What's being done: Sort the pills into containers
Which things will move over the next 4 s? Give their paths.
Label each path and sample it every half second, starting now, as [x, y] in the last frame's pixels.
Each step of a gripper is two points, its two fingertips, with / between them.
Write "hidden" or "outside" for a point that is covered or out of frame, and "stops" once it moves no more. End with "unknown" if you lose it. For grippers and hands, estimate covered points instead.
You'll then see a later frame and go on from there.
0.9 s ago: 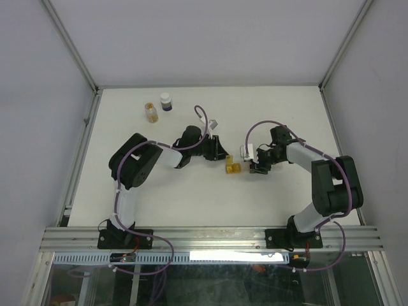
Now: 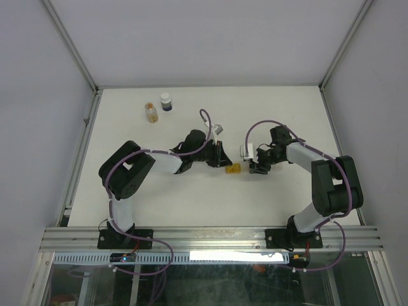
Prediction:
multicolored pill organizer strip: [254, 168] [254, 168] [254, 168] [256, 165] [259, 160] [263, 155] stops
robot's left gripper: [231, 163]/[232, 164] [230, 165]/[231, 165] [231, 167]/[231, 167] [230, 163]/[232, 164] [202, 148]/[217, 156] [184, 142]/[200, 150] [186, 138]/[202, 147] [173, 103]/[193, 116] [165, 105]/[186, 119]
robot's right gripper: [250, 172]/[249, 163] [250, 172]/[249, 163] [250, 172]/[249, 163] [249, 172]/[249, 163] [251, 167]/[252, 159] [258, 156]/[263, 149] [263, 146]/[276, 133] [282, 100]/[306, 89] [287, 95]/[314, 89]

